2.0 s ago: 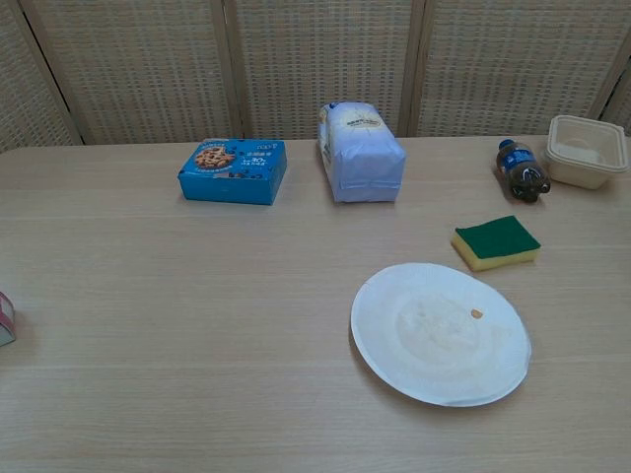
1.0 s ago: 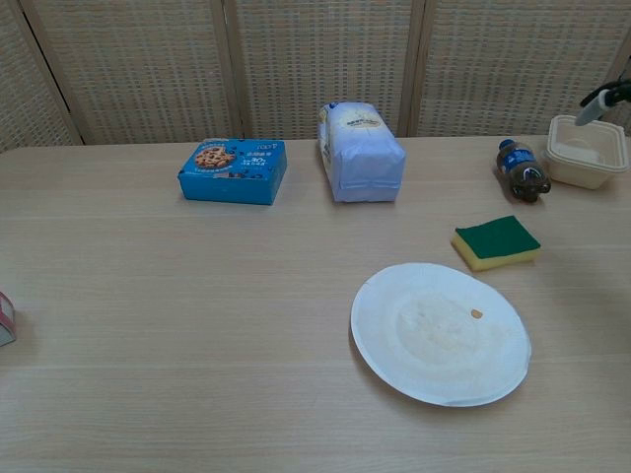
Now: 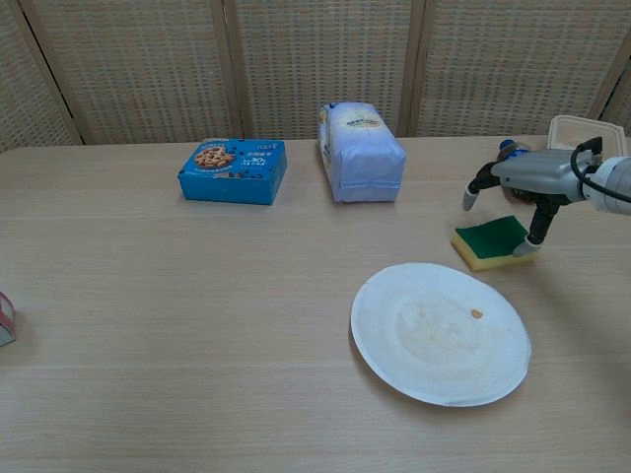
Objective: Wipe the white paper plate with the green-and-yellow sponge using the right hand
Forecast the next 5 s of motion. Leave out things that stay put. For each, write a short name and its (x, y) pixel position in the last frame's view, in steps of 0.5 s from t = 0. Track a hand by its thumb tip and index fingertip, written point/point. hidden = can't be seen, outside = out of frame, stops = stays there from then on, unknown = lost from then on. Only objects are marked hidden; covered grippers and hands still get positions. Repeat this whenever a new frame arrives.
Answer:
green-and-yellow sponge: (496, 243) (500, 245) (496, 237) (475, 195) (403, 233) (411, 261) (433, 294) (446, 306) (456, 320) (466, 327) (457, 280)
robot hand: (514, 254)/(465, 210) (506, 266)/(465, 231) (491, 257)/(465, 227) (473, 215)/(448, 181) (403, 252)/(372, 205) (405, 273)/(385, 230) (425, 305)/(408, 263) (438, 317)/(421, 276) (448, 331)/(430, 290) (453, 337)/(437, 297) (446, 289)/(434, 245)

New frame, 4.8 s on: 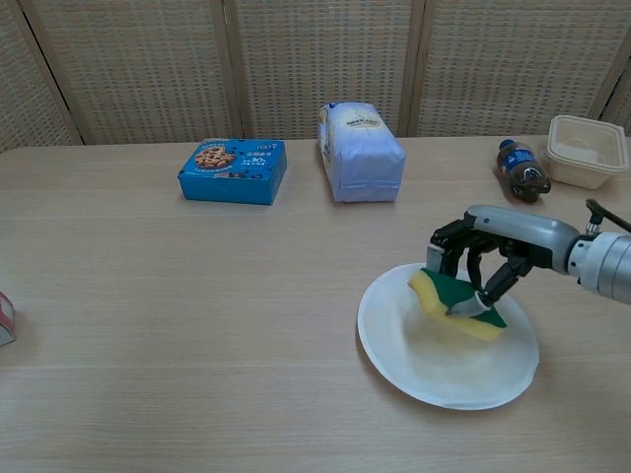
green-and-yellow sponge: (457, 305) (456, 244) (468, 285) (472, 310) (474, 319) (475, 321) (454, 262) (446, 284) (456, 313) (454, 300) (472, 243)
robot hand: (447, 314)/(432, 273) (445, 251)/(438, 203) (456, 291)/(449, 247) (459, 316)/(452, 275) (458, 327)/(451, 287) (456, 329)/(449, 291) (437, 267)/(435, 226) (429, 290)/(427, 250) (436, 321)/(432, 284) (435, 306)/(433, 269) (453, 251)/(451, 215)

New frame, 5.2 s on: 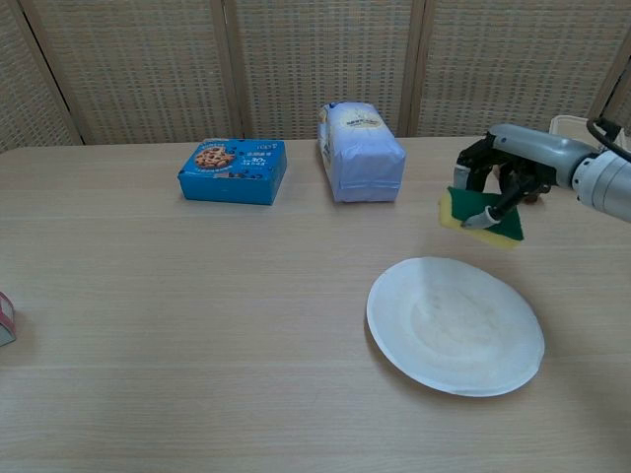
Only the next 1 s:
green-and-yellow sponge: (481, 217) (501, 246) (501, 248)
robot hand: (461, 226)/(459, 191) (497, 257)/(469, 218) (501, 228)/(464, 134)

